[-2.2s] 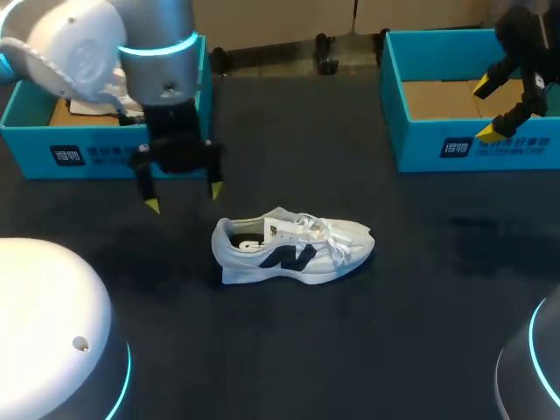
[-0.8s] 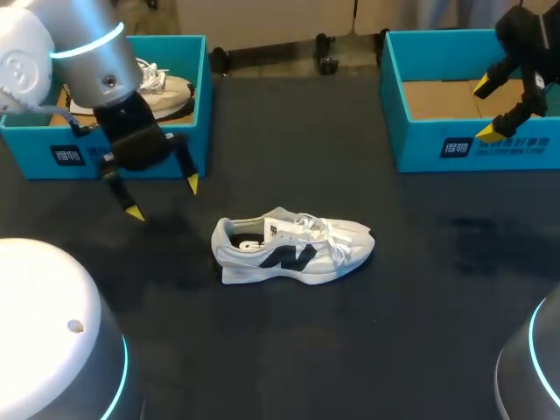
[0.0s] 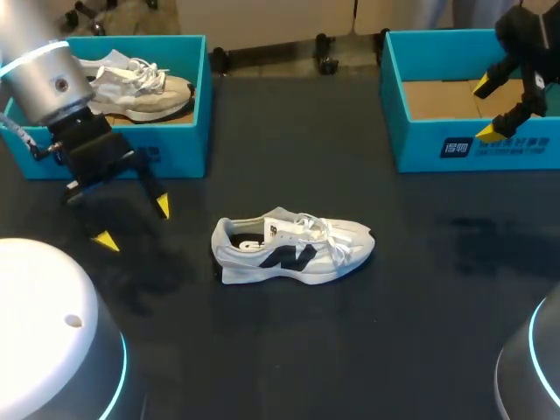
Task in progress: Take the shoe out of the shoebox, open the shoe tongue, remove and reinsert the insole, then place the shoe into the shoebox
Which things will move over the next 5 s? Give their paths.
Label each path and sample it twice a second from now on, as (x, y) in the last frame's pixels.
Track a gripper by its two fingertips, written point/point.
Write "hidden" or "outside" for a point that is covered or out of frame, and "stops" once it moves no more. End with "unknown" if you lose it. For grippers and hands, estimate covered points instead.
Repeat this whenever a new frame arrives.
robot's left gripper: (163, 219)/(119, 249) (161, 217)/(126, 252) (148, 212)/(126, 253) (149, 215)/(138, 256) (148, 216)/(138, 258) (157, 214)/(151, 254) (180, 218)/(180, 256) (183, 219)/(184, 257) (184, 219)/(185, 256) (201, 223)/(203, 260) (218, 227)/(220, 264)

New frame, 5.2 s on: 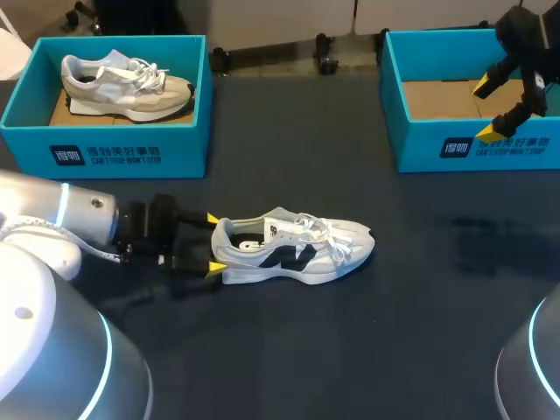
robot's left gripper: (222, 229)/(224, 266) (233, 233)/(235, 269) (239, 237)/(241, 272) stops
robot's right gripper: (481, 139)/(477, 100) (481, 139)/(477, 100) (481, 139)/(477, 100) (481, 139)/(477, 100) (481, 139)/(477, 100) (472, 134)/(474, 97) (421, 129)/(448, 102) (376, 144)/(419, 126) (336, 154)/(384, 143) (332, 153)/(381, 141) (329, 154)/(380, 149)

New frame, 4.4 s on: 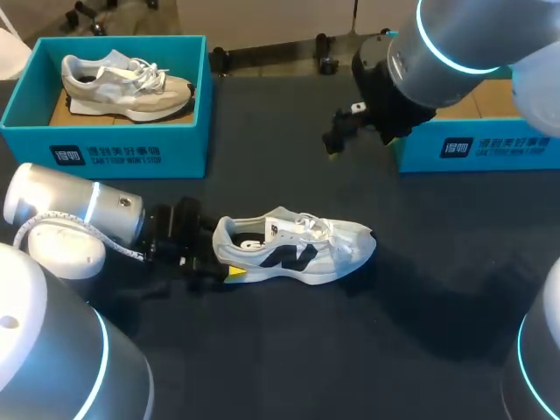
robot's right gripper: (332, 153)/(381, 142) (331, 154)/(381, 147) (317, 162)/(372, 163) (296, 169)/(352, 175) (292, 169)/(348, 177) (276, 183)/(330, 191) (259, 201)/(312, 205) (251, 205)/(304, 207) (253, 216)/(304, 215) (249, 226)/(299, 222) (249, 227)/(296, 220)

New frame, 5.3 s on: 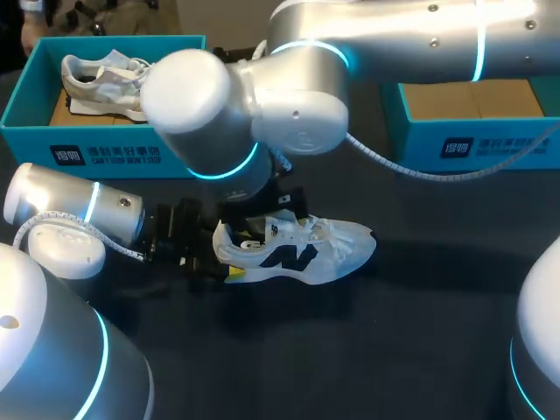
robot's right gripper: (252, 232)/(298, 222) (263, 234)/(306, 221) (276, 238)/(316, 224) (288, 228)/(320, 217) (311, 218)/(313, 218) (330, 213)/(331, 213) (355, 217)/(356, 217) (354, 224)/(377, 222) (347, 221)/(389, 219) (331, 196)/(378, 190) (294, 197)/(339, 173)

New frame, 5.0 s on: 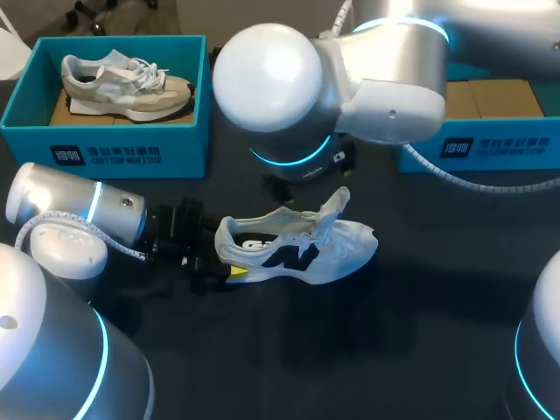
robot's right gripper: (294, 197)/(339, 173) (279, 229)/(311, 190) (282, 225)/(285, 210) (279, 222)/(279, 222) (278, 222)/(278, 222) (266, 224)/(266, 224) (264, 224)/(264, 224) (272, 229)/(272, 229) (278, 239)/(278, 239) (276, 239)/(276, 237) (276, 247)/(277, 234)

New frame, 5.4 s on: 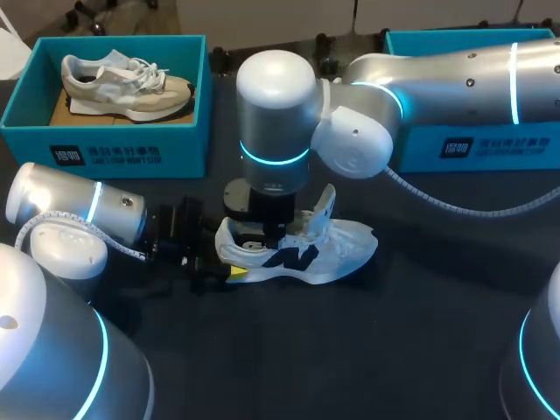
robot's right gripper: (275, 253)/(276, 240) (276, 250)/(276, 250) (279, 235)/(279, 235) (275, 231)/(275, 231) (273, 242)/(273, 242) (272, 249)/(275, 233) (269, 261)/(275, 233) (270, 262)/(275, 241) (273, 256)/(276, 244) (271, 258)/(274, 243) (272, 253)/(274, 244)

